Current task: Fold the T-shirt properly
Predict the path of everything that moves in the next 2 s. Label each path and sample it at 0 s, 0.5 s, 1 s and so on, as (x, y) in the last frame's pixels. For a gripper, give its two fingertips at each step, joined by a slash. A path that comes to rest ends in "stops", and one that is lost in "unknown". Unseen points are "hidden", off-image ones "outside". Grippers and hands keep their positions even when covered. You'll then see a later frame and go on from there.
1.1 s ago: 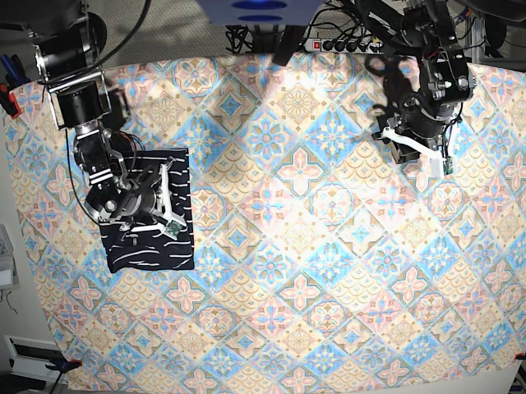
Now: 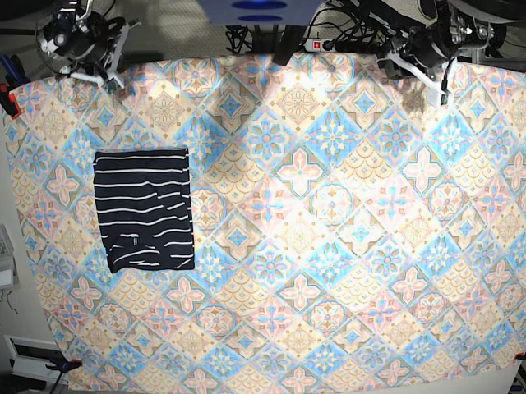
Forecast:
robot's left gripper: (393, 68)/(387, 68) (386, 19)/(379, 19) outside outside outside
robot's right gripper: (110, 53)/(110, 53) outside outside outside (189, 18)/(189, 18)

